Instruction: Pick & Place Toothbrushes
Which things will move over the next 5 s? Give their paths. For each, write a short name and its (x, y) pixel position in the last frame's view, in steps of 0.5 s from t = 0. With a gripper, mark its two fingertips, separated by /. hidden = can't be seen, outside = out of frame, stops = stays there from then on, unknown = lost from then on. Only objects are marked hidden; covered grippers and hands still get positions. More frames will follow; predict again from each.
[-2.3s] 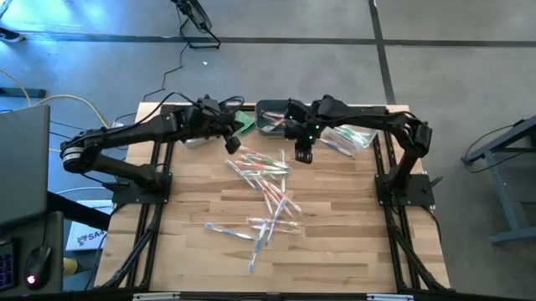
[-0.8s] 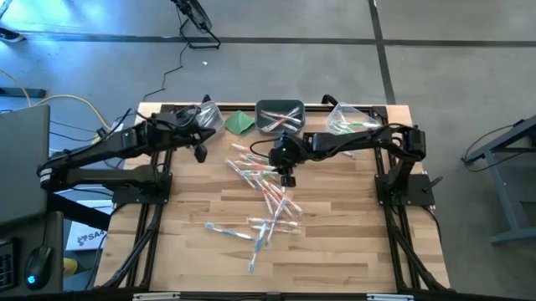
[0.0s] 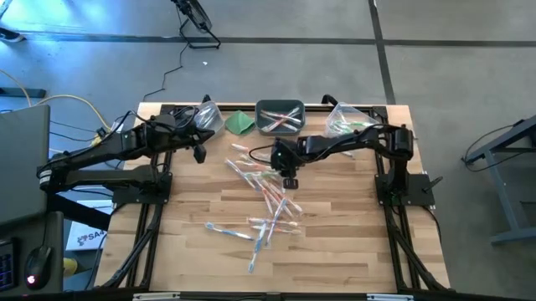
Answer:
green wrapped toothbrush: (265, 173) (266, 174) (267, 174) (271, 173) (276, 171) stops

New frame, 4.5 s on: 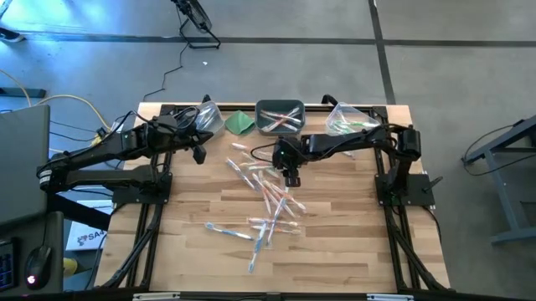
green wrapped toothbrush: (276, 170) (276, 169) (276, 168) (276, 168) (276, 165) (277, 161) (279, 150) (284, 128) (308, 120) (340, 121) (349, 122)
robot's right gripper: (281, 172)/(280, 164) (282, 172)/(282, 166) (282, 169)/(282, 165) (282, 169)/(282, 164) (282, 169)/(282, 165) (284, 169)/(283, 167) (288, 154)/(288, 152) (300, 132)/(301, 130) (332, 134)/(333, 132) (358, 129)/(360, 128) (366, 129)/(368, 128)

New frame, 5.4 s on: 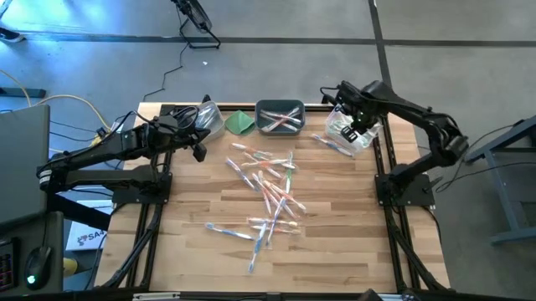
robot's left gripper: (210, 131)/(210, 131) (210, 131)/(210, 131) (210, 131)/(210, 131) (210, 131)/(210, 131) (210, 130)/(210, 130) (210, 130)/(210, 130) (211, 132)/(211, 132) (211, 133)/(211, 133) (218, 134)/(218, 134) (225, 130)/(225, 130) (228, 131)/(228, 131)
robot's right gripper: (363, 131)/(365, 130) (362, 131)/(364, 129) (362, 133)/(368, 127) (365, 134)/(369, 130) (357, 123)/(359, 122) (309, 110)/(309, 110) (294, 129)/(294, 129) (289, 119)/(289, 118) (291, 92)/(291, 92) (297, 89)/(297, 88) (297, 87)/(297, 87)

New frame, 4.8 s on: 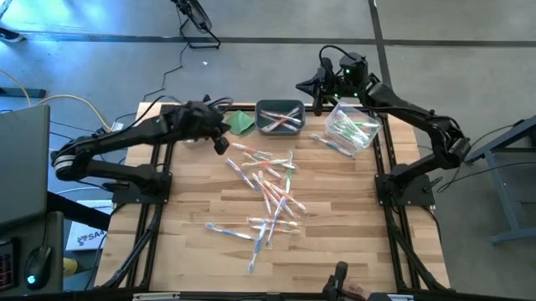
robot's left gripper: (230, 127)/(230, 127) (223, 138)/(223, 138) (226, 134)/(226, 134) (231, 134)/(231, 134) (234, 134)/(235, 139) (235, 152)/(233, 159) (237, 163)/(234, 169) (239, 165)/(236, 170) (240, 165)/(238, 170) (243, 160)/(241, 165) (236, 163)/(234, 168)
robot's right gripper: (297, 87)/(297, 86) (297, 90)/(297, 89) (298, 91)/(298, 91) (298, 91)/(298, 91) (298, 93)/(298, 93) (299, 95)/(299, 95) stops

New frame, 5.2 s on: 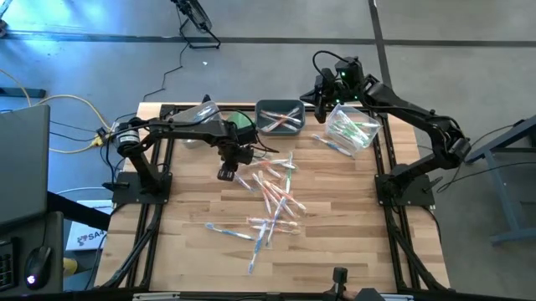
robot's left gripper: (237, 165)/(235, 171) (231, 175)/(228, 181) (234, 174)/(232, 180) (239, 169)/(237, 175) (241, 166)/(239, 172) (241, 168)/(239, 174) (240, 169)/(238, 175) (238, 171)/(236, 177) (238, 172)/(235, 178) stops

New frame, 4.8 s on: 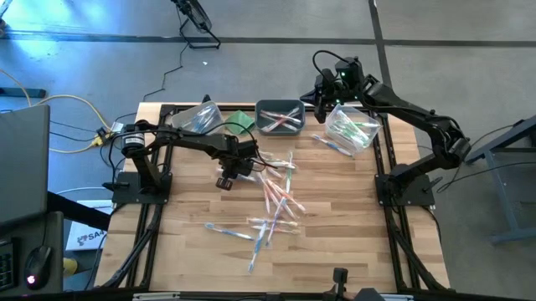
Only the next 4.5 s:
blue wrapped toothbrush: (236, 175) (231, 176) (219, 165) (208, 130) (204, 114) (203, 116) (202, 120) (200, 124) (198, 128) (198, 128)
robot's left gripper: (236, 175)/(236, 176) (227, 177)/(226, 178) (218, 166)/(218, 167) (206, 134)/(206, 135) (202, 115)/(203, 116) (200, 123)/(200, 124) (199, 123)/(199, 125) (196, 120)/(199, 126) (197, 108)/(202, 114) (226, 109)/(229, 115)

